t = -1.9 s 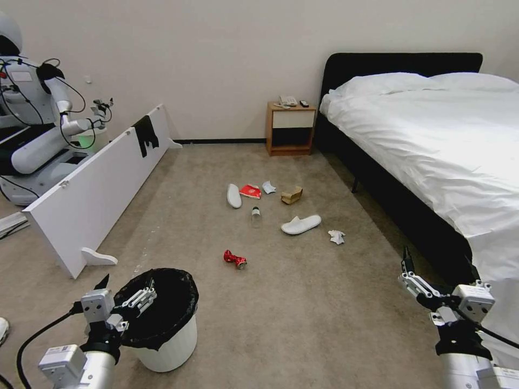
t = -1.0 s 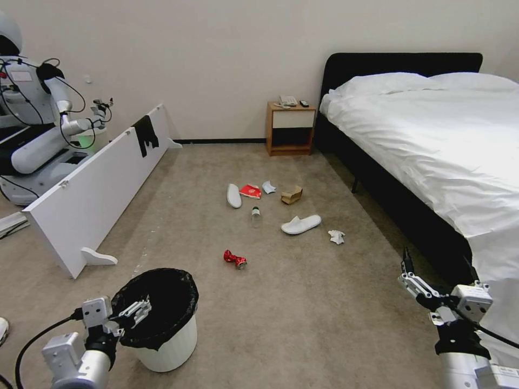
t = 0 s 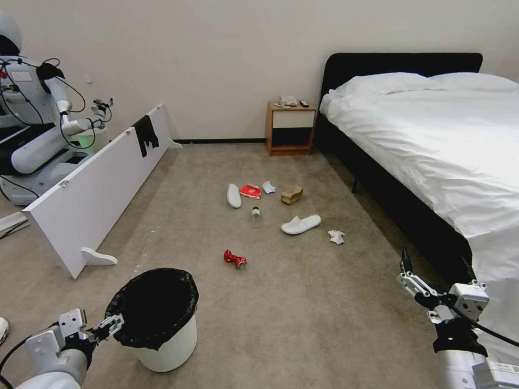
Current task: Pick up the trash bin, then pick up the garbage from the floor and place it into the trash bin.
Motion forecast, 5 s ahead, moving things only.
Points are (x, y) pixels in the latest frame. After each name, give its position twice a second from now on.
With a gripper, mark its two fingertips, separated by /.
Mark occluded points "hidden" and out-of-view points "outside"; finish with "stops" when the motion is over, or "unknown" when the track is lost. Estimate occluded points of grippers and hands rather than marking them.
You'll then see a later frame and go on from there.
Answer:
white trash bin with black liner: (153, 318) (153, 318) (153, 318) (153, 318) (154, 319) (155, 319) (156, 319) (157, 316) (157, 306) (144, 304) (123, 313)
robot's left gripper: (78, 330)/(120, 312) (86, 332)/(124, 313) (88, 330)/(124, 311) (94, 336)/(128, 317) (99, 341)/(130, 323) (113, 337)/(128, 329) (125, 334)/(126, 334) (130, 330)/(130, 330) (122, 314)/(123, 313) (103, 312)/(104, 311) (83, 323)/(84, 323)

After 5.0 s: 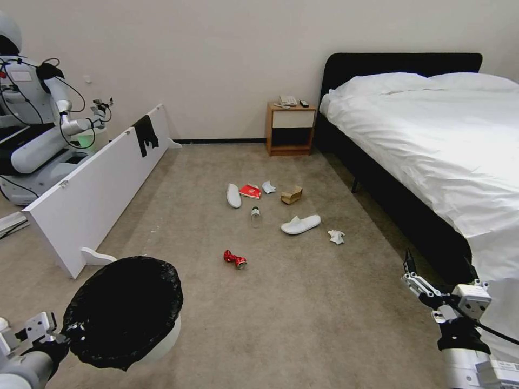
crushed red can: (234, 259) (234, 261) (232, 278) (231, 294) (230, 307) (231, 316) (243, 314) (255, 313) (266, 314) (266, 319) (266, 336)
crumpled white paper: (337, 237) (336, 238) (342, 252) (347, 264) (352, 273) (357, 282) (372, 288) (387, 293) (403, 302) (405, 307) (414, 323)
robot's right gripper: (462, 258)/(409, 253) (455, 259)/(403, 254) (451, 258)/(400, 255) stops

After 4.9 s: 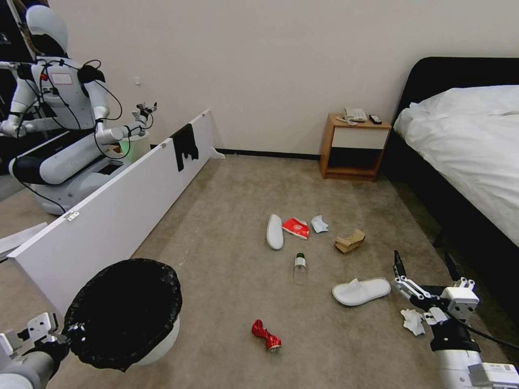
white trash bin with black liner: (123, 314) (125, 316) (127, 317) (130, 321) (131, 325) (131, 328) (131, 330) (129, 331) (130, 331) stops
crushed red can: (266, 336) (266, 340) (267, 345) stops
robot's left gripper: (84, 323)/(84, 323) (85, 324)/(86, 323) (87, 324)/(88, 324) (90, 330)/(91, 329) (92, 335)/(93, 335) (91, 338)/(92, 338) (91, 340)/(92, 340) (90, 342)/(90, 341) (91, 342)/(91, 341) (92, 342)/(93, 341) (95, 342)/(96, 342)
robot's right gripper: (447, 257)/(397, 255) (445, 256)/(394, 256) (433, 281)/(388, 277) (391, 313)/(355, 315) (354, 341)/(322, 343) (330, 342)/(301, 347) (316, 338)/(288, 343) (302, 343)/(275, 349) (284, 334)/(258, 341) (288, 341)/(263, 348) (287, 351)/(269, 357)

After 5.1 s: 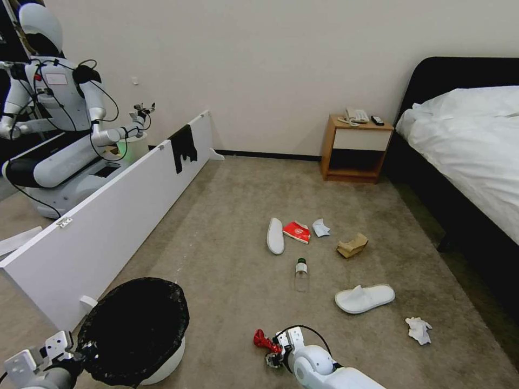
white trash bin with black liner: (134, 331) (135, 331) (142, 330) (149, 329) (158, 328) (163, 327) stops
crushed red can: (269, 344) (268, 344) (284, 316) (290, 286) (257, 247) (200, 251) (173, 273) (175, 292) (175, 299) (176, 302) (176, 324)
robot's left gripper: (95, 342)/(96, 342) (95, 342)/(96, 341) (98, 341)/(99, 341) (112, 334)/(112, 334) (120, 332)/(121, 331) (124, 327)/(125, 327) (123, 324)/(123, 324) stops
robot's right gripper: (285, 352)/(268, 358) (279, 353)/(267, 358) (289, 349)/(276, 354) (309, 286)/(295, 289) (282, 237)/(268, 244) (212, 255)/(196, 267) (191, 278)/(174, 293) (195, 293)/(178, 309) (196, 301)/(180, 316) (207, 300)/(192, 312) (201, 294)/(176, 314)

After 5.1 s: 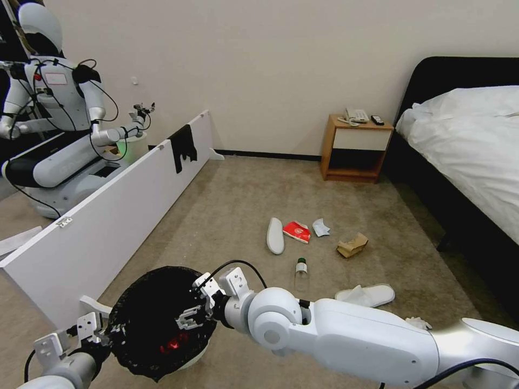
crushed red can: (174, 344) (174, 345) (172, 346) (174, 339) (172, 336) (175, 335) stops
crumpled white paper: (418, 331) (418, 331) hidden (418, 331) (418, 331) (418, 331) (418, 331) (416, 331) (413, 331) (403, 328) (372, 312)
robot's right gripper: (202, 294)/(174, 315) (205, 276)/(171, 301) (246, 190)/(213, 199) (391, 125)/(358, 125) (462, 178)/(409, 182) (454, 232)/(398, 234) (443, 257)/(391, 255) (444, 257)/(391, 255) (442, 258)/(390, 256) stops

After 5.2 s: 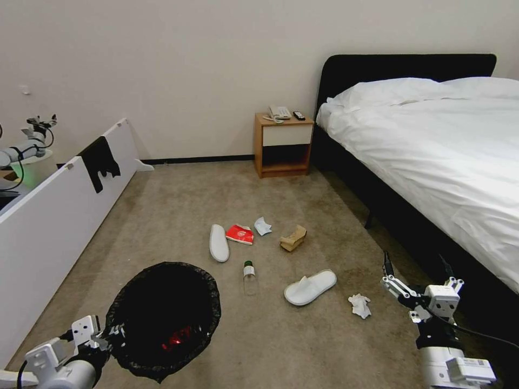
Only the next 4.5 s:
white trash bin with black liner: (163, 321) (161, 321) (161, 320) (161, 321) (161, 322) (160, 324) (160, 326) (160, 327) (159, 330) (158, 332)
crushed red can: (177, 338) (176, 338) (176, 337) (176, 338) (176, 340) (175, 342) (174, 345) (175, 347) (173, 351) (172, 352)
crumpled white paper: (360, 306) (360, 308) (369, 331) (375, 344) stops
robot's left gripper: (123, 322)/(124, 322) (122, 323)/(122, 322) (121, 323)/(122, 323) (122, 323)/(122, 323) (121, 324)/(121, 324) (120, 326)/(121, 326) (121, 328)/(122, 328) (122, 330)/(123, 329) (121, 333)/(121, 333) (119, 335)/(120, 335)
robot's right gripper: (438, 257)/(387, 255) (434, 258)/(384, 258) (433, 258)/(383, 258) (427, 256)/(378, 257) (435, 262)/(387, 259) (418, 320)/(376, 314) (419, 342)/(379, 336) (420, 350)/(382, 343) (412, 356)/(377, 349) (393, 348)/(362, 341)

